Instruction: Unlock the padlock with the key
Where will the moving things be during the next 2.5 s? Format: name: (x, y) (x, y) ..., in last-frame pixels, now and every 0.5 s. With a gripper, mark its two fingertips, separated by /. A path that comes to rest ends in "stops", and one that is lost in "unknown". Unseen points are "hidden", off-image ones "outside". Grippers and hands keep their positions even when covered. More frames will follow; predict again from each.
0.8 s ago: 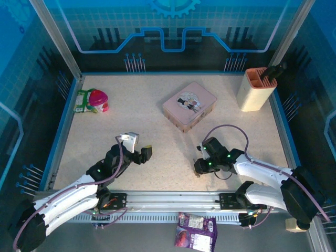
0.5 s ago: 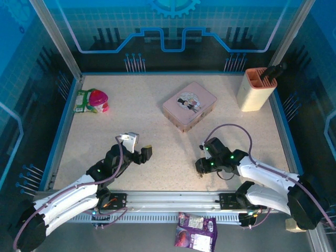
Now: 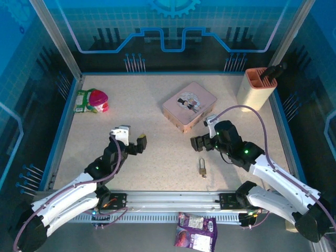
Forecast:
robot's left gripper: (124, 132)/(142, 135) (100, 126)/(121, 125) (105, 126)/(124, 127) (111, 122)/(129, 124) (108, 116)/(126, 115) (108, 117)/(126, 116)
robot's right gripper: (194, 138)/(211, 130) (209, 129)/(227, 121) (208, 130)/(226, 122) (210, 127)/(228, 120) (218, 114)/(237, 112) (220, 116)/(238, 115)

